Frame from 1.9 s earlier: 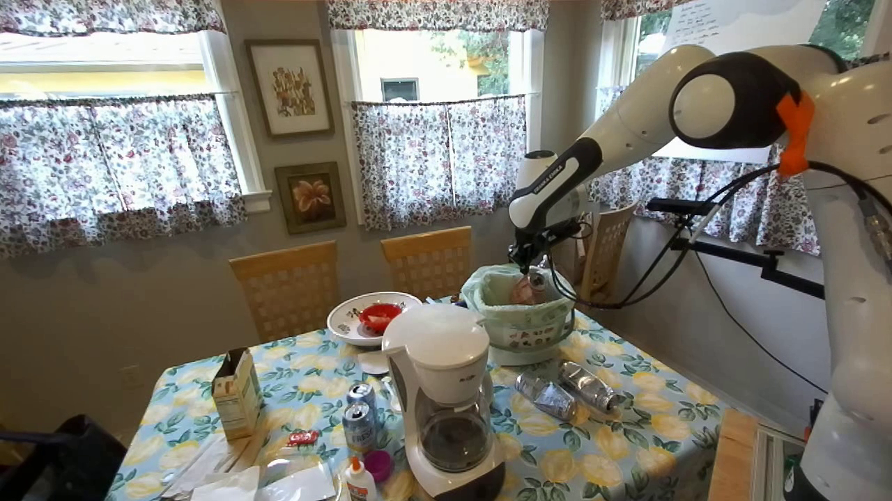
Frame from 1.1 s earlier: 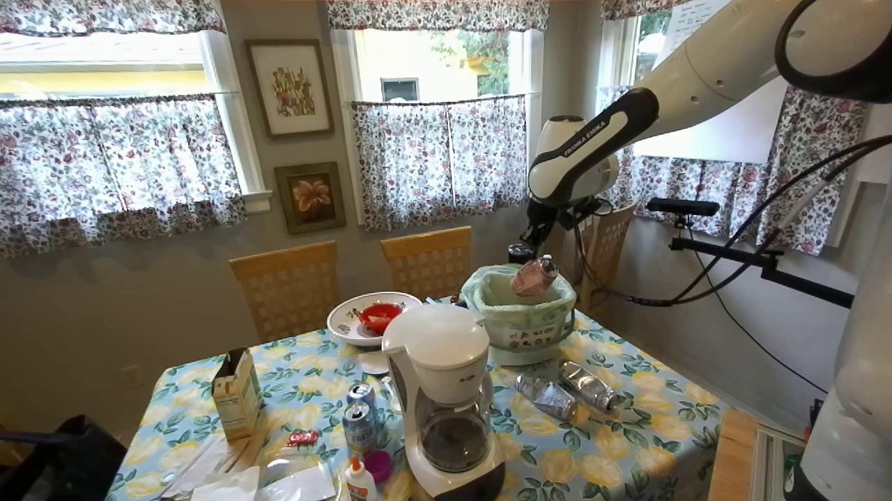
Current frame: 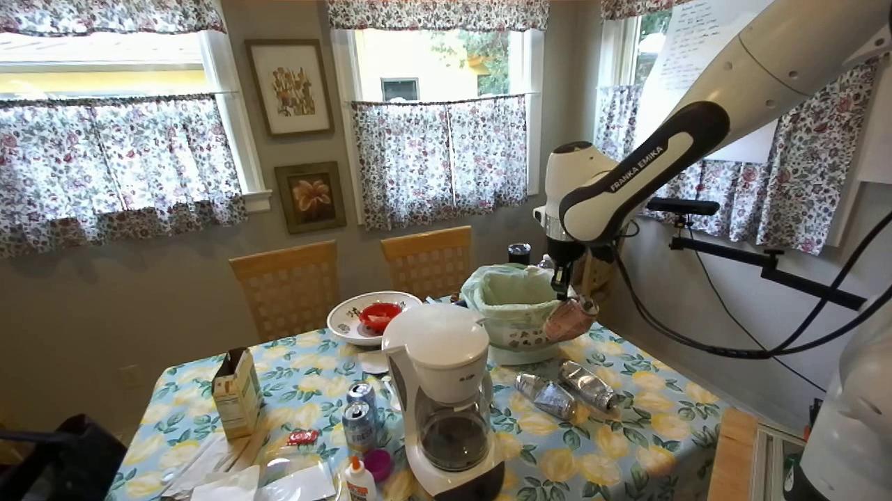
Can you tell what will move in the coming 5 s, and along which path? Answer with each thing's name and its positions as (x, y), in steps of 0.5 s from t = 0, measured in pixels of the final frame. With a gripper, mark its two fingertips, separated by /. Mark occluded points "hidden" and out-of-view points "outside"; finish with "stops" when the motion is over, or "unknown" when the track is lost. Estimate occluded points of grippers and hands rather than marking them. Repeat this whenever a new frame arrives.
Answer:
crushed copper-colored can: (570, 320) (590, 328) (603, 332) (615, 337) (626, 345) (630, 364) (634, 384) (637, 397) stops
gripper: (562, 297)/(562, 298) (577, 310)/(577, 311) (603, 313)/(603, 314) (610, 321)/(610, 321) (612, 326)/(612, 327) (611, 319)/(612, 333) (596, 297)/(595, 324) (572, 266)/(559, 288) (553, 265)/(535, 282) (548, 279)/(531, 296) (550, 285)/(533, 302)

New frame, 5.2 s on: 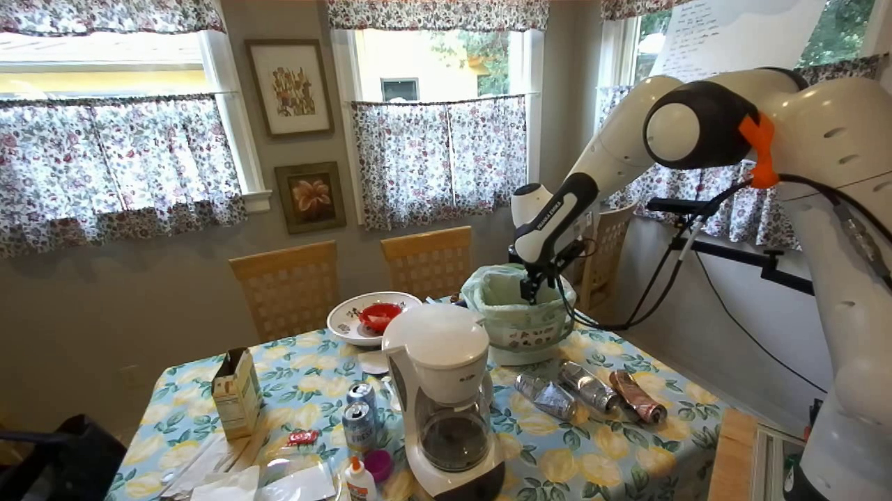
gripper: (552, 287)/(535, 305) (557, 292)/(541, 310) (556, 295)/(539, 313) (555, 299)/(540, 317) (556, 303)/(541, 321) (557, 306)/(543, 323) (556, 311)/(547, 323) (552, 301)/(542, 313) (548, 278)/(538, 290) (548, 260)/(539, 275) (559, 266)/(552, 284)

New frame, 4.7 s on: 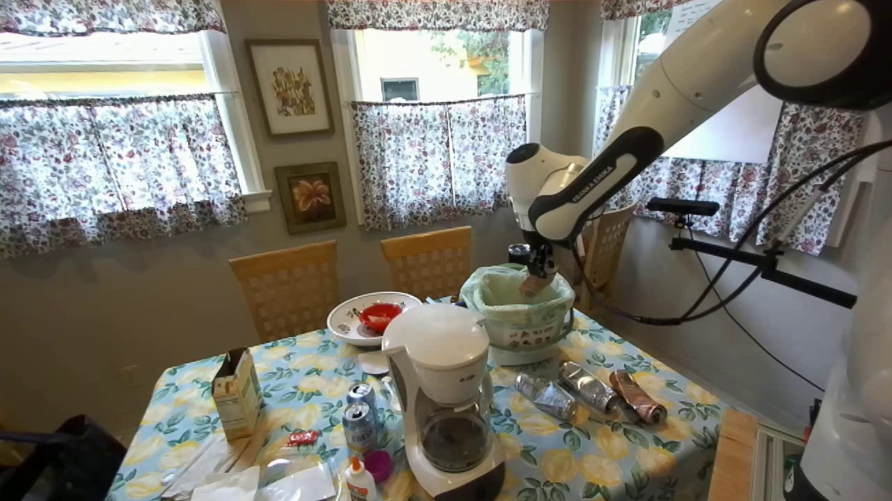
copper-colored can: (537, 280) (550, 295) (574, 306) (598, 316) (612, 320) (610, 325) (613, 334) (627, 344) (634, 351) (637, 352) (645, 365)
gripper: (550, 260)/(543, 276) (565, 271)/(558, 290) (581, 282)/(576, 302) (613, 288)/(609, 309) (631, 290)/(630, 312) (620, 302)/(619, 323) (627, 306)/(624, 327) (640, 321)/(637, 342) (644, 326)/(642, 347) stops

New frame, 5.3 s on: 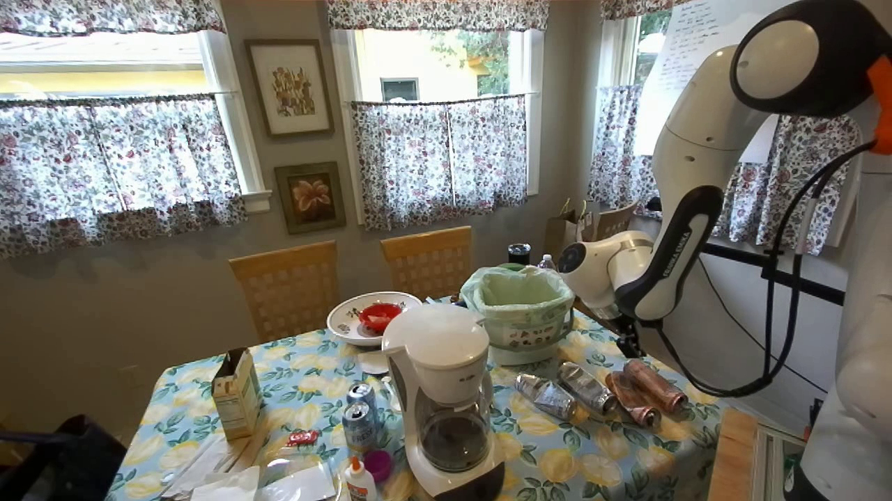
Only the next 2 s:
gripper: (643, 320)/(641, 352) (635, 316)/(630, 347) (620, 308)/(601, 331) (606, 293)/(583, 309) (602, 283)/(577, 298)

